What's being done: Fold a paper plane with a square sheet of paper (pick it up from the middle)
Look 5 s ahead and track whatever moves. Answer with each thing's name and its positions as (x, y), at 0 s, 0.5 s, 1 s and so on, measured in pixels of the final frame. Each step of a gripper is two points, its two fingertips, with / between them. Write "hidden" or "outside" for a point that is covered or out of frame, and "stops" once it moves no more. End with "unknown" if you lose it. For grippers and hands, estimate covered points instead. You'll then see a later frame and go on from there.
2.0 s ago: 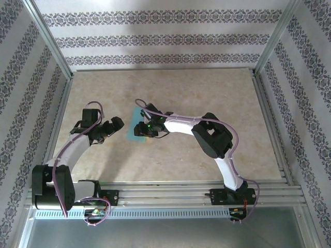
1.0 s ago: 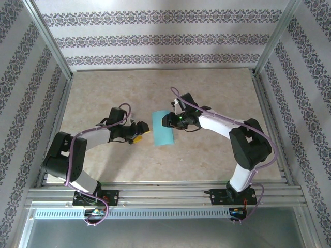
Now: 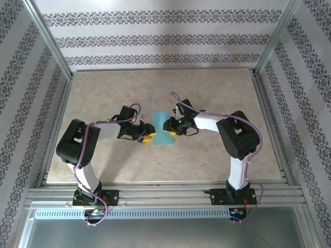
robot's left gripper: (152, 138)/(156, 134) (153, 137)/(157, 134) (156, 135)/(158, 133) (157, 133)/(157, 132) (156, 131)/(156, 130) (156, 131)/(156, 131) (156, 131)/(156, 131) (154, 133)/(157, 129) (149, 120)/(154, 116) (155, 126)/(158, 125) (155, 129)/(156, 129)
robot's right gripper: (164, 130)/(170, 132) (165, 130)/(170, 132) (165, 130)/(170, 132) (165, 130)/(170, 131) (163, 126)/(172, 121) (157, 144)/(163, 133) (157, 137)/(159, 132) (158, 137)/(158, 136) (157, 140)/(157, 140) (154, 145)/(155, 145) (155, 142)/(155, 141)

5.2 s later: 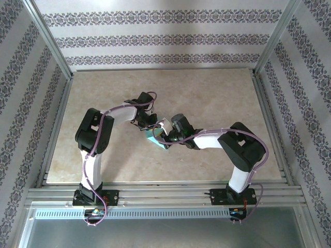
robot's left gripper: (155, 129)/(156, 129) (156, 129)/(156, 129) (156, 129)/(156, 129) (156, 129)/(156, 129) (156, 129)/(156, 129) (153, 126)/(155, 125) (151, 133)/(152, 132) (156, 134)/(156, 134) (155, 136)/(155, 136) stops

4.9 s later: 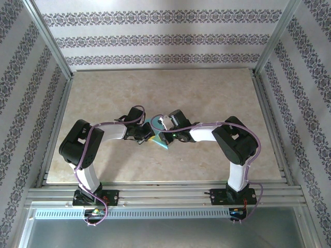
robot's left gripper: (154, 137)/(154, 137) (154, 137)/(154, 136) (152, 126)/(153, 125) (150, 130)/(151, 130) (151, 130)/(151, 129) (151, 130)/(151, 129) (151, 127)/(153, 126) (155, 134)/(155, 134) (155, 138)/(156, 138) stops
robot's right gripper: (160, 137)/(160, 136) (160, 137)/(160, 136) (160, 137)/(160, 136) (160, 137)/(160, 137) (161, 136)/(162, 136) (161, 137)/(162, 136) (161, 137)/(162, 136) (161, 137)/(162, 136) (161, 137)/(162, 136) (161, 137)/(162, 136) (166, 121)/(170, 121)

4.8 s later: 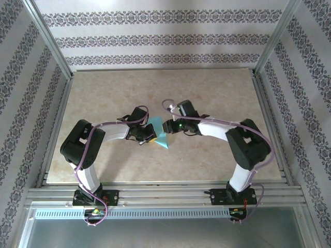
robot's right gripper: (163, 128)/(167, 127) (159, 137)/(161, 136) (159, 144)/(160, 144) (160, 146)/(161, 146) (163, 145)/(164, 145) (165, 145)/(165, 145) (165, 146)/(166, 146) (165, 146)/(165, 146) (164, 146)/(165, 146) (164, 146)/(165, 146) (163, 144)/(164, 144)

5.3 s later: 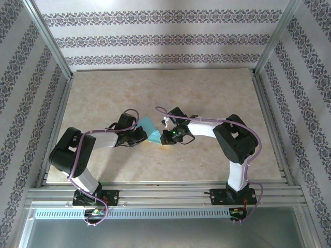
light blue folded paper: (148, 131) (151, 131) (156, 130) (156, 129) (156, 129) (156, 128) (156, 128) (156, 127) (155, 127) (156, 128) (159, 129)
robot's left gripper: (146, 138)/(147, 138) (135, 136)/(136, 136) (151, 130)/(152, 130) (155, 135)/(156, 135) (155, 135)/(155, 135) (154, 135)/(154, 135) (154, 135)/(154, 135) (156, 128)/(159, 127) (131, 126)/(138, 121) (136, 132)/(143, 126) (149, 138)/(153, 134)
robot's right gripper: (163, 144)/(164, 144) (163, 144)/(164, 144) (165, 145)/(166, 145) (162, 143)/(163, 143) (159, 139)/(160, 140) (159, 142)/(160, 142) (164, 145)/(165, 145) (168, 136)/(173, 136) (154, 129)/(158, 129) (158, 132)/(162, 132) (162, 134)/(165, 134)

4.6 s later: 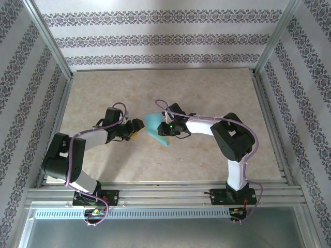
robot's left gripper: (137, 133)/(144, 127) (150, 137)/(154, 134) (149, 134)/(153, 131) (150, 134)/(154, 131) (150, 134)/(153, 131) (152, 132)/(154, 130) (154, 131)/(155, 130) (151, 131)/(151, 130) (147, 130)/(148, 129) stops
robot's right gripper: (160, 133)/(163, 133) (162, 134)/(165, 134) (162, 134)/(165, 134) (162, 134)/(165, 134) (163, 134)/(165, 134) (163, 134)/(165, 135) (162, 134)/(165, 135) (165, 129)/(172, 130) (156, 136)/(163, 131) (153, 140)/(158, 135) (154, 139)/(157, 135)

